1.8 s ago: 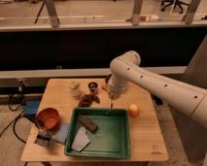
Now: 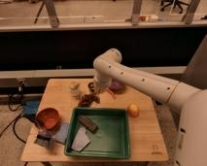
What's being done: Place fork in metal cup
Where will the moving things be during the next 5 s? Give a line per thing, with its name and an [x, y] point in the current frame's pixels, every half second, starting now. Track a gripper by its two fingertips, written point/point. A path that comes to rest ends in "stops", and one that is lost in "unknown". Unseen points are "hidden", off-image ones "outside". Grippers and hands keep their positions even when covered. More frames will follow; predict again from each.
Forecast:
small fork: [95, 98] [96, 98] [99, 93] [100, 90] [99, 87] [99, 84] [98, 82] [97, 80] stops
robot's right gripper: [99, 93]/[98, 93] [96, 92]/[95, 92] [98, 89]/[97, 89] [99, 85]/[97, 85] [99, 82]/[98, 81] [99, 79]/[98, 78] [99, 76]/[98, 76] [98, 76]/[97, 75] stops

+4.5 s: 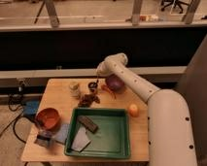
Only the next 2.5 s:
small fork: [97, 80] [97, 80] [96, 81] [95, 82] stops
robot's right gripper: [98, 75]/[97, 74] [97, 74]/[96, 74] [95, 75]/[95, 74] [96, 76]/[92, 75] [99, 78]/[86, 74] [99, 78]/[83, 73]

